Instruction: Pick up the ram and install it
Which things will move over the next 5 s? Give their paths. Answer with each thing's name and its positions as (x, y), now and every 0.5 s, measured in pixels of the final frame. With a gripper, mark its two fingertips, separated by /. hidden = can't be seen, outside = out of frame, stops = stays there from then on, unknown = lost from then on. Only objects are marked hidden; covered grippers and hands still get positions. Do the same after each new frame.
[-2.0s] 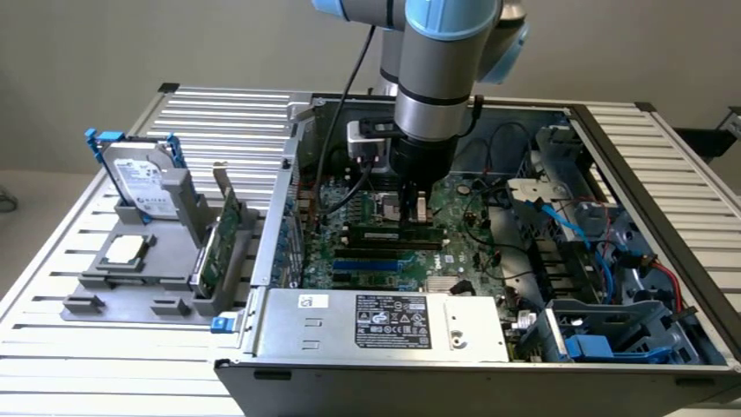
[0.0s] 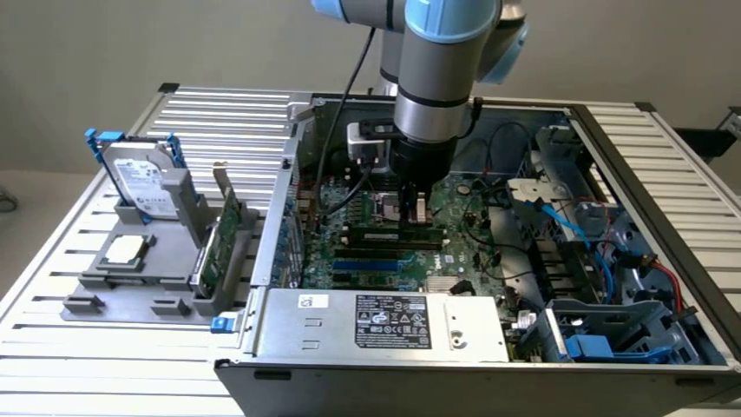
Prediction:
gripper: (404, 233)/(405, 235) (404, 234)/(404, 236) (404, 234)/(404, 236) (403, 231)/(405, 240) (402, 223)/(406, 244) (401, 216)/(405, 240) (401, 211)/(405, 235) (401, 211)/(405, 231) (402, 218)/(403, 225) stops

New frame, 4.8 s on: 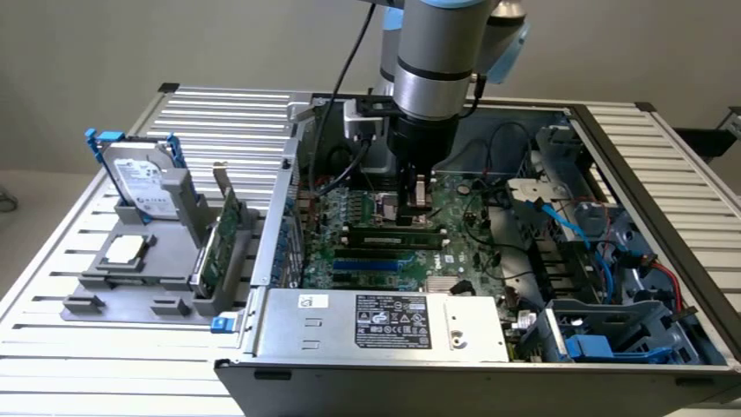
gripper: (403, 221)/(403, 221) (403, 221)/(403, 221) (403, 221)/(403, 221) (398, 221)/(398, 222) (386, 223)/(386, 223) (375, 226)/(375, 226) stops

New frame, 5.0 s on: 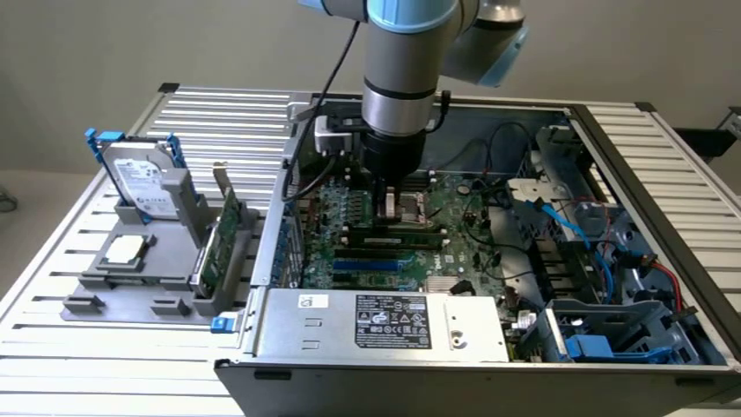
gripper: (379, 230)/(379, 230) (378, 231)/(378, 232) (379, 230)/(379, 230) (383, 220)/(383, 220) (396, 217)/(396, 218) (409, 217)/(409, 218) (415, 217)/(416, 218) (419, 218)/(419, 219) (419, 222)/(419, 222) (419, 226)/(419, 226) (420, 229)/(420, 230)

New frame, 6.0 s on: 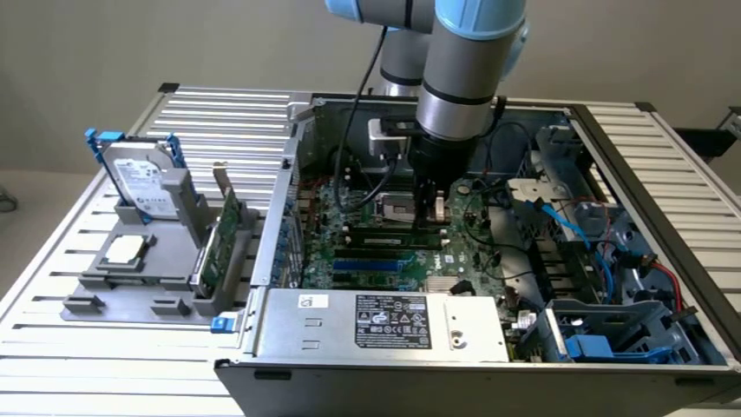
gripper: (418, 232)/(418, 233) (418, 234)/(418, 234) (417, 235)/(417, 235) (419, 227)/(419, 227) (417, 224)/(417, 225) (409, 226)/(409, 226) stops

